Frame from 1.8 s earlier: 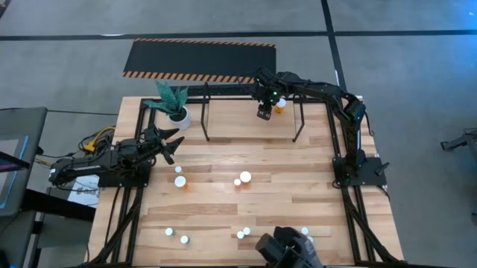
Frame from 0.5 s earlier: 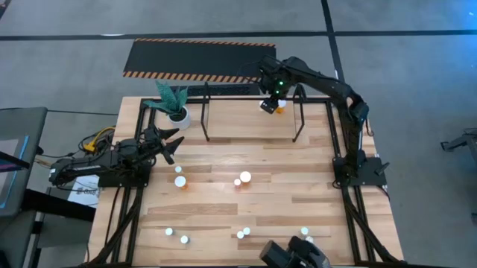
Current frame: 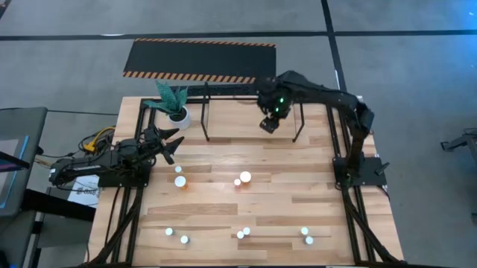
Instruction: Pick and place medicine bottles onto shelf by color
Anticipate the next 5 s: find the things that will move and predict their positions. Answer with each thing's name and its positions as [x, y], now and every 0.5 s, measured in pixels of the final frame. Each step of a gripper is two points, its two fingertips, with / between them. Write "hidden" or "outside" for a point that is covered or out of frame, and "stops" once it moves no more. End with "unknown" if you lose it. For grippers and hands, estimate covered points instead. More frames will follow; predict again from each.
robot's right gripper: [272, 131]/[279, 123] [276, 163]/[284, 156] [296, 197]/[307, 193] [304, 221]/[315, 216] [304, 234]/[314, 228] [303, 238]/[313, 231] [307, 245]/[317, 238] [305, 244]/[314, 238] [305, 244]/[313, 238] [306, 243]/[312, 240] [313, 240]/[319, 236]

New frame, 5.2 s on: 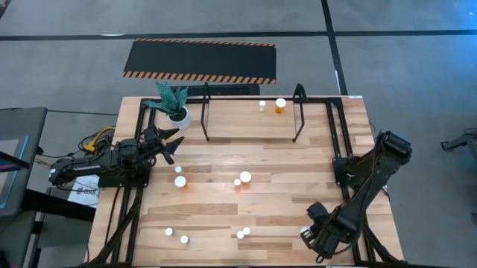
robot's right gripper: [317, 232]/[323, 228] [306, 198]/[311, 195] [280, 170]/[284, 166] [264, 156]/[267, 152] [254, 155]/[257, 151] [249, 155]/[250, 150] [247, 156]/[247, 150] [248, 156]/[248, 151] [246, 156]/[247, 151] stops

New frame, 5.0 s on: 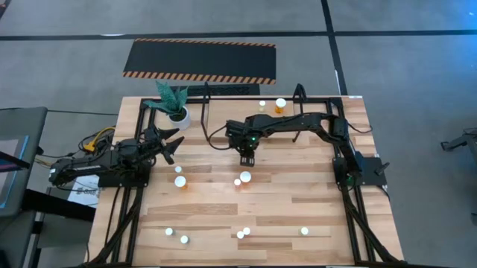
robot's right gripper: [244, 157]/[244, 150] [241, 157]/[242, 149] [243, 157]/[246, 148] [252, 162]/[257, 154] [251, 170]/[260, 166] [244, 172]/[255, 171] [240, 173]/[254, 174] [237, 175]/[253, 175] [238, 178]/[254, 178] stops

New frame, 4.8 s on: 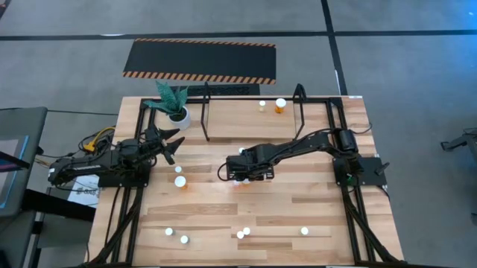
large orange bottle with white cap: [245, 179] [247, 179] [253, 174] [261, 159] [267, 142] [272, 129] [276, 124] hidden hidden hidden hidden
robot's right gripper: [241, 179]/[251, 179] [243, 179]/[253, 178] [248, 174]/[258, 173] [256, 157]/[266, 157] [262, 136]/[272, 134] [265, 129]/[274, 125] [272, 124]/[280, 118] [274, 126]/[279, 119] [279, 127]/[282, 119] [281, 124]/[282, 116] [280, 123]/[280, 115]

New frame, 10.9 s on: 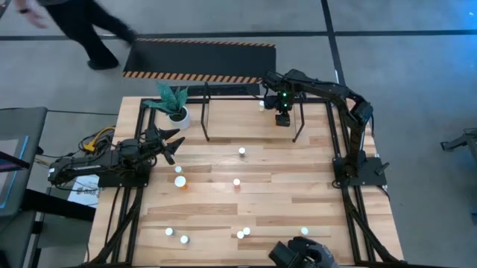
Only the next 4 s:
robot's right gripper: [280, 124]/[280, 114] [281, 123]/[283, 110] [281, 123]/[285, 109] [271, 135]/[276, 119] [258, 152]/[263, 136] [251, 165]/[257, 151] [243, 177]/[249, 162] [239, 185]/[243, 169] [237, 188]/[241, 173]

